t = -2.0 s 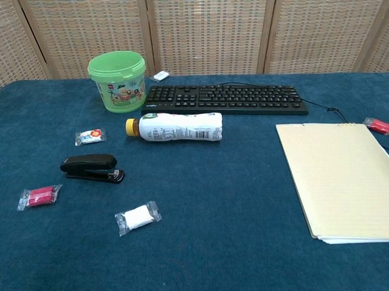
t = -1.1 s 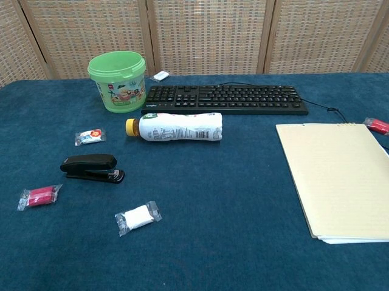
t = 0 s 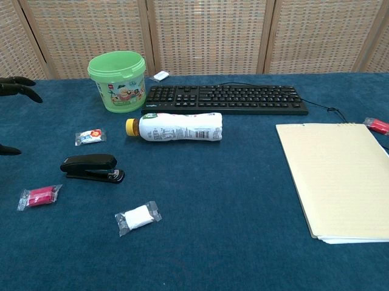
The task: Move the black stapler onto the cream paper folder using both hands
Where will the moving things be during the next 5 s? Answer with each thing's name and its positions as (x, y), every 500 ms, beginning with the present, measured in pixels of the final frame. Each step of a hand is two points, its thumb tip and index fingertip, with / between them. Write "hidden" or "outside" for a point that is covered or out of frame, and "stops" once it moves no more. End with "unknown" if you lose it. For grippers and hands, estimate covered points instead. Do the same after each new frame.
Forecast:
black stapler: (92, 168) (92, 168) (92, 168) (92, 168) (109, 151) (156, 125) (202, 128) (225, 143) (234, 160) stops
left robot hand: (21, 152)/(42, 101) (66, 169)/(82, 130) (78, 176)/(95, 148) (83, 175)/(95, 156) (100, 159)/(110, 140) (149, 132)/(159, 113) (198, 134)/(206, 116) (221, 147)/(229, 130) (231, 159)/(243, 135) (197, 133)/(218, 87) (120, 73)/(134, 15)

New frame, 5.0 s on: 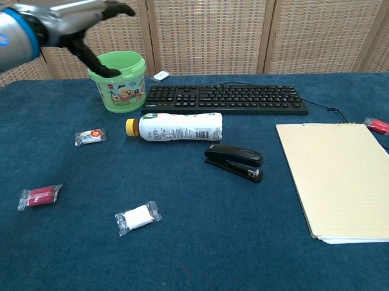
black stapler: (234, 162) (234, 162) (234, 162) (234, 162) (234, 162) (234, 162) (234, 162) (236, 160) (256, 151) (308, 134) (334, 143)
right robot hand: outside outside outside (284, 149)/(271, 103) (240, 162)/(235, 124) (236, 170)/(233, 136) (237, 175)/(234, 144) (243, 170)/(241, 148) (259, 158)/(261, 139) (307, 139)/(316, 120) (330, 147)/(342, 128)

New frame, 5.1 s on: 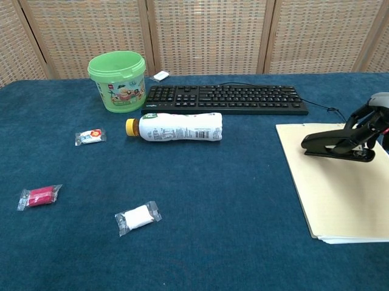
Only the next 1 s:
black stapler: (338, 145) (340, 160) (342, 164)
right robot hand: (333, 150)/(345, 131) (344, 165)/(349, 140) (356, 157)/(358, 111)

